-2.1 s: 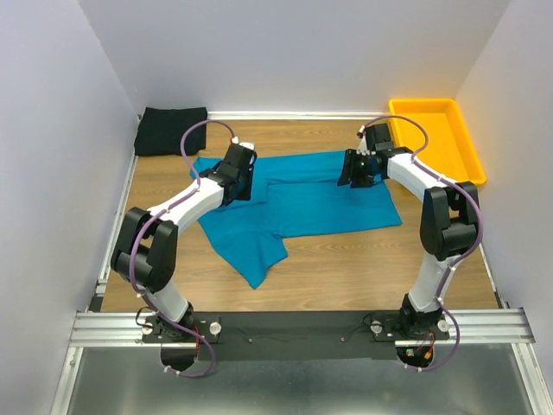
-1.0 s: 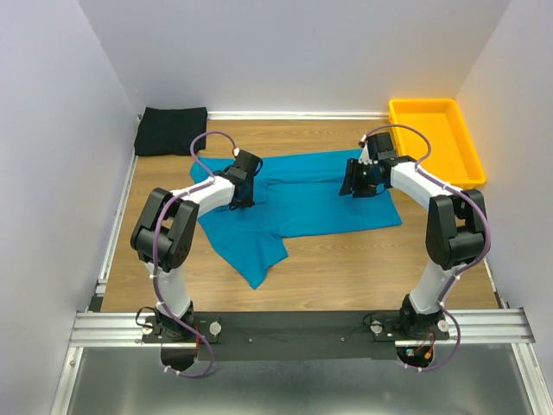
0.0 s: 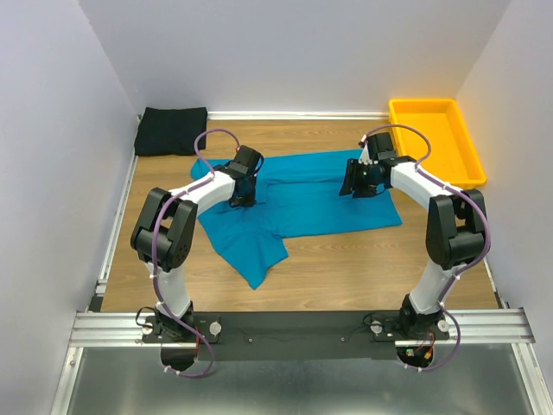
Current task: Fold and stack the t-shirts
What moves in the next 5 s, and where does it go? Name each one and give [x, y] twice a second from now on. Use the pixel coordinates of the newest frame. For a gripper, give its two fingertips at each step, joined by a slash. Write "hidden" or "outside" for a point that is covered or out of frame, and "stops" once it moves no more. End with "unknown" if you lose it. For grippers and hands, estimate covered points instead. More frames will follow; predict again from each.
teal t-shirt: [287, 202] [287, 202] [287, 202] [287, 202] [287, 202] [287, 202] [287, 202] [285, 200] [281, 195] [278, 186] [277, 183]
robot's left gripper: [246, 205]/[249, 205] [203, 206]/[218, 203] [192, 229]/[209, 224] [194, 234]/[211, 229] [196, 237]/[213, 231] [205, 235]/[220, 230] [207, 241]/[217, 239] [212, 240]/[212, 240] [201, 214]/[201, 214] [197, 193]/[197, 193] [199, 188]/[199, 188]
robot's right gripper: [341, 194]/[352, 196] [361, 199]/[375, 203] [399, 216]/[414, 225] [393, 220]/[404, 229] [396, 223]/[396, 223] [394, 223]/[394, 223] [395, 221]/[395, 221] [396, 221]/[396, 221] [399, 197]/[399, 197] [391, 188]/[391, 188] [384, 180]/[384, 180]

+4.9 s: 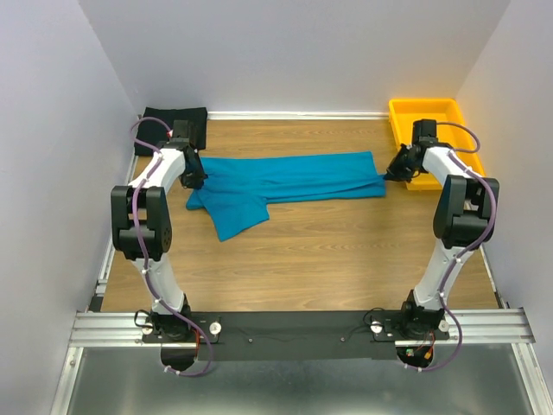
robot's left gripper: [199, 187]/[199, 187] [197, 190]/[197, 190] [184, 191]/[205, 181] [202, 220]/[224, 214] [212, 229]/[226, 227] [222, 227]/[222, 227] [221, 204]/[221, 204] [222, 156]/[222, 156] [225, 148]/[225, 148] [218, 156]/[218, 156] [218, 164]/[218, 164]
robot's right gripper: [385, 179]/[385, 179] [383, 179]/[383, 179] [364, 164]/[377, 170] [300, 179]/[313, 180] [270, 208]/[278, 208] [264, 216]/[265, 216] [261, 203]/[261, 203] [263, 170]/[263, 170] [264, 162]/[264, 162] [266, 169]/[266, 169] [267, 171]/[267, 171]

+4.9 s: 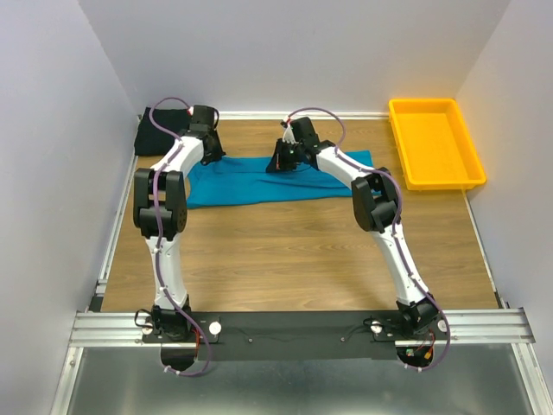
robot's left gripper: [217, 159]/[217, 159] [212, 168]/[223, 165] [197, 164]/[210, 159] [191, 200]/[194, 199] [188, 204]/[190, 203] stops
robot's right gripper: [266, 171]/[266, 171] [265, 169]/[270, 170] [282, 168]/[289, 168] [295, 189]/[298, 189] [308, 181]/[310, 181] [328, 163]/[333, 163] [324, 179]/[331, 177] [319, 181]/[325, 179] [319, 183]/[319, 183] [320, 166]/[320, 166] [323, 152]/[329, 149]

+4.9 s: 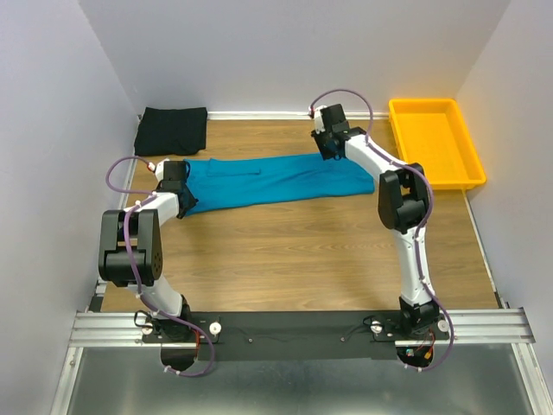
teal t-shirt: [278, 181] [277, 181] [277, 195] [278, 206] [279, 208] [284, 210] [293, 212] [296, 206] [294, 202] stops
robot's left gripper: [185, 206]/[187, 205] [184, 206]/[186, 205] [183, 207]/[186, 206] [179, 190]/[191, 182] [229, 179]/[243, 171] [238, 189]/[251, 182] [273, 165]/[286, 164] [264, 147]/[281, 146] [253, 119]/[274, 116] [267, 245]/[289, 244] [277, 273]/[298, 270]
robot's right gripper: [323, 155]/[327, 153] [343, 177]/[350, 176] [356, 205]/[364, 206] [349, 243]/[365, 244] [338, 216]/[352, 216] [336, 242]/[350, 241] [317, 274]/[331, 272] [291, 260]/[305, 258] [325, 234]/[344, 233] [341, 260]/[353, 260] [336, 263]/[346, 264]

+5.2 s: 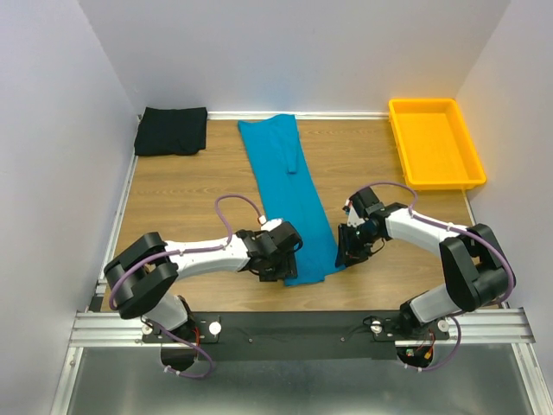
teal t-shirt: [294, 202] [292, 204] [282, 185] [277, 173] [278, 170] [278, 169] [278, 169] [278, 169] [277, 174] [276, 184] [276, 184]
robot's left gripper: [278, 279]/[295, 277] [285, 286]/[285, 286] [262, 239]/[262, 239] [246, 189]/[246, 189] [249, 176]/[249, 176] [247, 181]/[251, 181] [251, 167]/[258, 166] [274, 204]/[274, 204] [274, 208]/[274, 208] [266, 223]/[266, 223] [264, 209]/[264, 209]
robot's right gripper: [336, 264]/[343, 265] [340, 269]/[340, 269] [324, 228]/[324, 228] [306, 183]/[306, 183] [307, 180]/[307, 180] [308, 181]/[309, 181] [297, 170]/[304, 170] [287, 190]/[287, 190] [280, 174]/[280, 174] [295, 149]/[298, 149] [294, 206]/[297, 207]

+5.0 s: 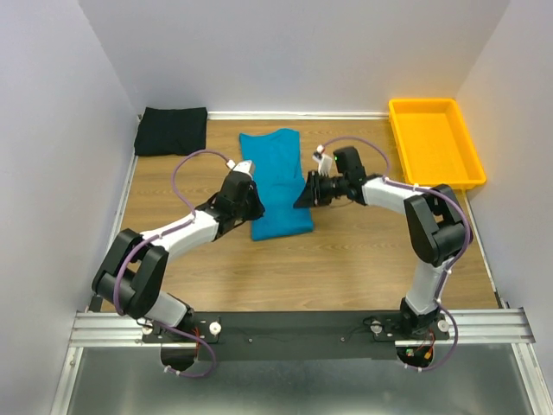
robot's left gripper: [264, 209]/[264, 209] [259, 233]/[259, 233] [244, 224]/[245, 223] [236, 226]/[239, 225] [240, 198]/[240, 198] [247, 184]/[247, 184] [232, 185]/[247, 180] [232, 237]/[254, 234] [229, 240]/[250, 236] stops
robot's right gripper: [294, 206]/[297, 207] [304, 227]/[306, 228] [275, 228]/[278, 228] [269, 237]/[272, 238] [284, 180]/[287, 181] [292, 182]/[294, 184] [299, 173]/[306, 176] [297, 236]/[315, 236] [304, 234]/[318, 234] [303, 234]/[311, 234] [304, 235]/[304, 235]

